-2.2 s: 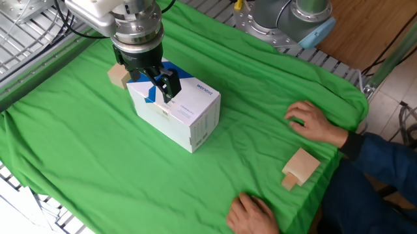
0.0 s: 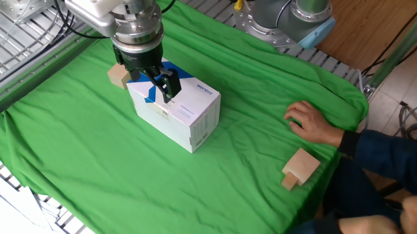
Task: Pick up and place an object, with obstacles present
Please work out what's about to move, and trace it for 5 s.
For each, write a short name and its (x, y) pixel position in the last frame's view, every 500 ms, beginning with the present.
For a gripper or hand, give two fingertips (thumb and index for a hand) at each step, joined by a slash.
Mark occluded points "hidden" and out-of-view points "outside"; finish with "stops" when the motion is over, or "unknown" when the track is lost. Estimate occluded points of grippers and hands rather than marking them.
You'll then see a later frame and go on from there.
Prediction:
hand on the left: (399, 227)/(404, 231) (387, 223)/(395, 228) (384, 223)/(394, 229) (386, 223)/(395, 228) (387, 221)/(396, 227) (384, 220)/(394, 227) (383, 220)/(393, 227) stops
gripper: (166, 97)/(138, 78) (166, 97)/(138, 78) (166, 97)/(138, 78) (157, 90)/(157, 90) (174, 85)/(173, 85) (165, 78)/(164, 78) (156, 73)/(156, 72) (155, 71)/(154, 71) (152, 73)/(152, 73) (145, 78)/(144, 78) (138, 76)/(138, 76)

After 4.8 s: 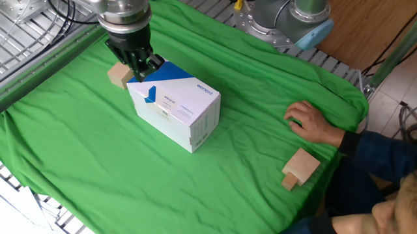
medium wooden cube: (121, 75) (121, 75) (121, 75) (121, 75) (121, 75) (121, 75) (121, 75) (120, 75) (117, 73) (119, 62) (147, 73)
hand on the left: (381, 218)/(392, 225) (381, 218)/(392, 225) (381, 218)/(392, 225) (386, 210)/(393, 214) (403, 173)/(392, 163) (414, 166)/(416, 151) (243, 175)/(235, 178) (244, 173)/(237, 177) (246, 174)/(239, 177) (244, 174)/(237, 177) (239, 174)/(233, 178)
gripper: (141, 77)/(141, 77) (120, 73)/(120, 73) (111, 67)/(91, 60) (120, 70)/(102, 63) (125, 74)/(108, 66) (125, 78)/(108, 70) (125, 81)/(113, 75) (122, 80)/(111, 75) (115, 75)/(115, 74) (121, 59)/(120, 59) (150, 76)/(149, 75)

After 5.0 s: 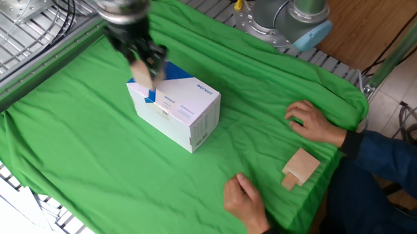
medium wooden cube: (147, 73) (147, 81) (139, 80) (147, 80) (175, 96) (165, 86) (176, 84) (206, 110) (213, 141) (205, 161) (201, 162)
white and blue cardboard box: (175, 104) (175, 104) (175, 104) (172, 107) (167, 111) (153, 110) stops
large wooden cube: (301, 166) (301, 166) (301, 166) (301, 166) (301, 166) (301, 166) (301, 166) (302, 164) (278, 98) (261, 113) (257, 118)
hand on the left: (239, 174)/(233, 178) (222, 180)/(221, 176) (222, 174)/(219, 172) (226, 171)/(217, 167) (226, 150)/(182, 163) (195, 149)/(161, 163) (216, 172)/(207, 170) (215, 174)/(211, 170) (203, 191)/(208, 183) (198, 206)/(203, 193) (197, 209)/(202, 195)
hand on the right: (290, 123)/(285, 118) (289, 124)/(284, 118) (236, 121)/(231, 112) (222, 129)/(217, 120) (230, 144)/(209, 138) (227, 132)/(215, 130) (236, 124)/(229, 121) (299, 165)/(281, 153) (281, 113)/(265, 101) (266, 125)/(257, 105) (262, 129)/(255, 107)
gripper: (145, 71)/(144, 71) (149, 81)/(148, 80) (138, 79)/(138, 79) (147, 79)/(147, 79) (175, 94)/(174, 94) (166, 85)/(166, 85) (172, 82)/(171, 82) (206, 102)/(205, 102) (213, 141)/(212, 141) (208, 156)/(207, 156) (209, 162)/(198, 154)

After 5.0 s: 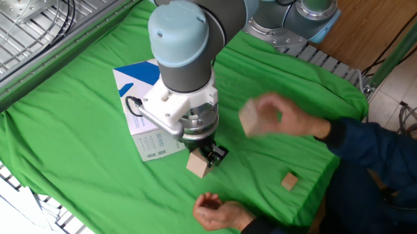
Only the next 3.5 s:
medium wooden cube: (201, 162) (199, 162) (195, 162) (197, 169) (199, 174) (199, 174) (199, 174) hidden
large wooden cube: (257, 118) (284, 145) (289, 150) stops
hand on the left: (197, 209)/(202, 195) (199, 207)/(203, 193) (200, 205)/(204, 191) (200, 204)/(205, 190) (201, 203)/(206, 190) (201, 202)/(206, 189) (203, 183)/(199, 176) (195, 126)/(146, 128)
hand on the right: (262, 129)/(255, 107) (291, 155)/(277, 133) (280, 124)/(276, 125) (276, 114)/(274, 121) stops
gripper: (209, 162)/(196, 153) (211, 163)/(190, 152) (210, 163)/(183, 149) (210, 162)/(185, 150) (203, 155)/(194, 150) (193, 117)/(193, 117) (181, 88)/(180, 88) (162, 86)/(162, 86)

